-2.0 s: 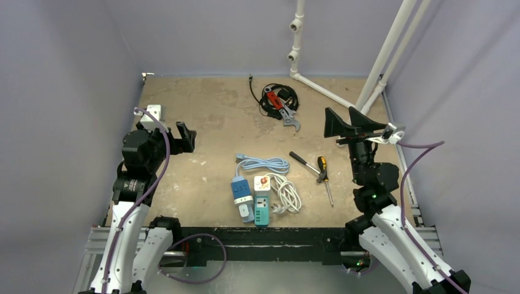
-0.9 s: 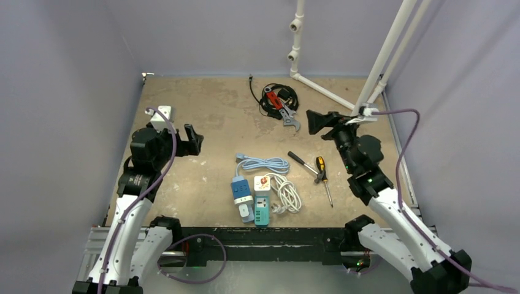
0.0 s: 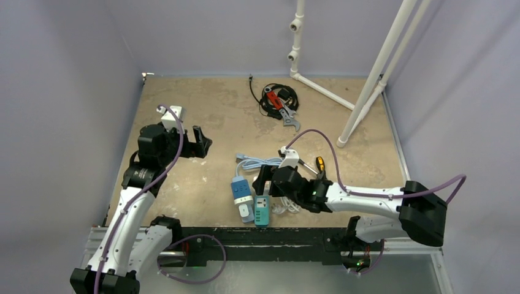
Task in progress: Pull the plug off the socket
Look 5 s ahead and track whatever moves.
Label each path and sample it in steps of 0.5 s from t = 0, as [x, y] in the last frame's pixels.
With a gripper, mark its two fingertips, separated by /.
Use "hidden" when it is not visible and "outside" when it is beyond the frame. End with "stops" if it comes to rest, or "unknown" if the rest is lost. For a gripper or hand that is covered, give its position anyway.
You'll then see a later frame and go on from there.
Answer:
white cube adapter: [262, 184] hidden hidden [246, 142] [246, 138] [263, 117] [280, 109] [297, 107] [304, 106] [306, 105] [313, 103]
teal power strip: [262, 205] [262, 205] [266, 195] [267, 178] [266, 169] [266, 169] [266, 169] [266, 169] [267, 170] hidden [276, 155]
coiled white cord: [285, 194] [285, 194] [287, 188] [289, 170] [289, 158] [289, 158] [290, 158] [290, 158] [292, 158] [299, 161] [301, 156]
coiled light blue cord: [262, 164] [262, 164] [261, 162] [256, 156] [253, 153] [253, 152] [253, 152] [253, 152] [253, 151] [253, 150] hidden
robot's left gripper: [188, 137]/[211, 140] [189, 137]/[212, 141] [189, 138]/[212, 141] [195, 137]/[216, 142] [199, 138]/[220, 144] [200, 132]/[221, 137] [234, 135]/[252, 141] [259, 169]/[279, 176] [260, 169]/[282, 176] [263, 171]/[274, 174] [268, 156]/[281, 159]
robot's right gripper: [253, 184]/[274, 183] [252, 185]/[273, 186] [255, 183]/[273, 184] [249, 148]/[266, 143] [237, 143]/[252, 134] [254, 120]/[270, 114] [272, 111]/[289, 110] [288, 106]/[305, 108] [293, 105]/[310, 107] [295, 104]/[312, 106] [302, 102]/[319, 105]

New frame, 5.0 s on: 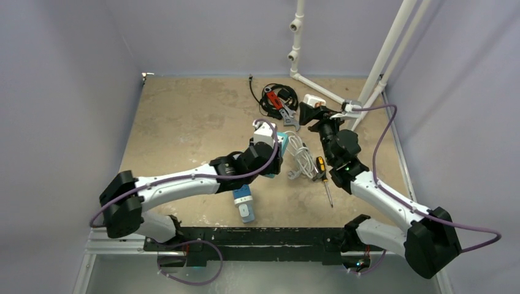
white cube adapter: [314, 103] [302, 103] [257, 109] [218, 124] [216, 131] [225, 146] [227, 148] [227, 149] [227, 149] [222, 147] [207, 140]
teal power strip: [276, 155] [214, 108] [186, 109] [187, 129] [193, 137] stops
blue power strip: [243, 199] [243, 199] [243, 199] [243, 199] [243, 199] [243, 199] [243, 199] [243, 199] [243, 199] [241, 194] [236, 181]
small white charger plug: [244, 210] [244, 210] [244, 210] [244, 210] [244, 210] [244, 210] [244, 210] [244, 210] [244, 210] [243, 205] [240, 189]
coiled white cord: [301, 156] [243, 116] [192, 99] [184, 97] stops
coiled light blue cord: hidden [248, 146] [248, 146] [248, 146] [248, 146] [248, 146] [248, 146] [248, 146] [248, 146] [241, 143] [224, 132]
robot's left gripper: [268, 154]/[280, 157] [206, 110]/[218, 108] [173, 113]/[184, 109] [184, 134]/[194, 130] [183, 131]/[200, 126] [180, 124]/[198, 118] [216, 125]/[235, 126] [246, 139]/[260, 143] [243, 143]/[256, 148] [247, 148]/[249, 149] [220, 132]/[222, 132]
robot's right gripper: [302, 102]/[319, 105] [292, 104]/[309, 103] [235, 103]/[251, 96] [208, 131]/[221, 124] [204, 134]/[218, 128] [203, 134]/[220, 126] [234, 115]/[256, 109] [292, 103]/[313, 107] [307, 106]/[325, 111] [307, 106]/[325, 111] [301, 107]/[320, 112]

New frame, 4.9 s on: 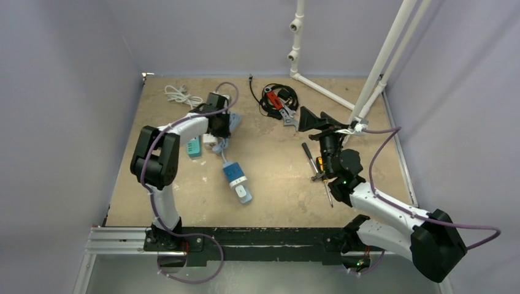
white cube adapter: [210, 141] [187, 136] [183, 133] hidden hidden hidden hidden hidden hidden hidden [181, 131]
teal power strip: [194, 139] [175, 142] [168, 143] hidden [167, 141] hidden hidden hidden [167, 141] stops
blue power strip: [237, 183] [228, 168] [227, 165] [226, 165] [226, 165] [226, 165] [225, 165] [225, 165] [229, 164] stops
small white charger plug: [241, 191] [234, 175] [232, 171] [232, 171] [232, 171] [232, 171] hidden hidden hidden hidden hidden
coiled light blue cord: [227, 133] [207, 127] [204, 126] [205, 125] [206, 124] [206, 124] [206, 124] [206, 124] [209, 123] [210, 120] [213, 120]
robot's left gripper: [226, 135]/[228, 135] [201, 126]/[205, 124] [192, 116]/[210, 111] [204, 136]/[223, 133] [208, 148]/[226, 144] [212, 149]/[230, 147] [208, 147]/[227, 144] [207, 145]/[226, 143] [212, 145]/[231, 144] [219, 150]/[236, 149] [226, 149]/[239, 149]
robot's right gripper: [303, 106]/[321, 111] [294, 106]/[313, 109] [269, 122]/[288, 111] [230, 155]/[244, 143] [223, 167]/[236, 156] [224, 171]/[236, 161] [224, 173]/[232, 166] [228, 170]/[233, 166] [230, 167]/[237, 164] stops

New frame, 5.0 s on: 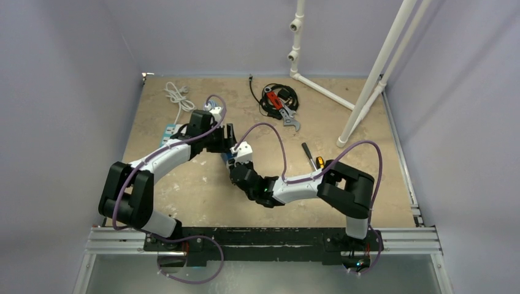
blue power strip: [232, 164] [236, 162] [237, 162] [245, 158] [248, 157] stops
coiled light blue cord: [213, 120] [214, 119] [214, 119] [224, 115] [227, 114] [228, 114] [230, 113] [232, 112] stops
robot's left gripper: [226, 148]/[239, 149] [230, 147]/[242, 148] [230, 146]/[243, 147] [219, 147]/[238, 149] [226, 147]/[242, 146] [234, 150]/[245, 149] [236, 150]/[246, 149] [239, 149]/[248, 148] stops
robot's right gripper: [232, 166]/[238, 164] [235, 164]/[241, 162] [238, 163]/[244, 161] [244, 160]/[250, 159] stops

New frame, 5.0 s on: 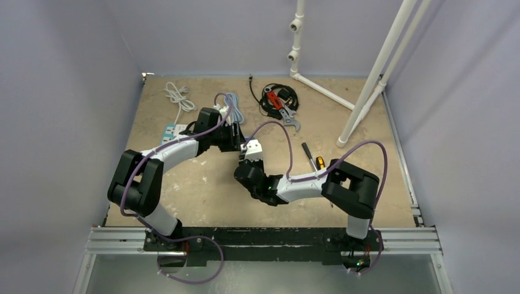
robot's left gripper: [241, 149]/[249, 148] [241, 149]/[250, 148] [242, 149]/[250, 148] [228, 140]/[246, 142] [170, 120]/[193, 114] [165, 121]/[188, 115] [164, 121]/[187, 115] [155, 123]/[179, 115] [199, 128]/[220, 128] [223, 137]/[242, 139] [224, 138]/[244, 140]
robot's right gripper: [245, 162]/[251, 160] [248, 161]/[254, 160] [237, 162]/[244, 160] [233, 156]/[239, 153] [209, 141]/[215, 138] [196, 149]/[202, 146] [185, 148]/[203, 138] [199, 130]/[220, 119] [243, 139]/[266, 131] [238, 159]/[260, 153] [237, 157]/[257, 152]

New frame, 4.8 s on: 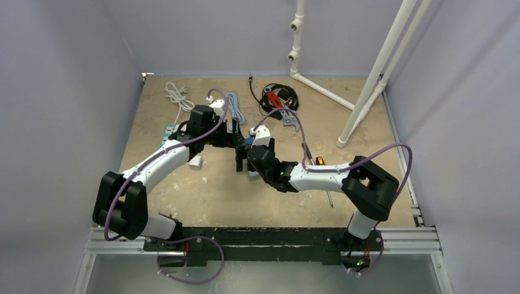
blue power strip: [250, 157] [250, 157] [251, 157] [254, 156] [258, 155] [259, 155] stops
robot's left gripper: [225, 138]/[244, 140] [224, 138]/[243, 141] [228, 139]/[246, 142] [239, 143]/[250, 145] [246, 144]/[255, 146] [249, 145]/[256, 146] [251, 144]/[257, 145] [252, 144]/[258, 145] [252, 145]/[258, 146] [233, 133]/[251, 137] [191, 110]/[214, 110]
robot's right gripper: [237, 157]/[258, 152] [238, 157]/[259, 153] [242, 157]/[258, 153] [244, 156]/[260, 152] [249, 154]/[265, 151] [249, 155]/[265, 153] [254, 155]/[270, 152] [256, 154]/[271, 151] [247, 153]/[263, 150] [252, 146]/[269, 143] [225, 136]/[242, 130]

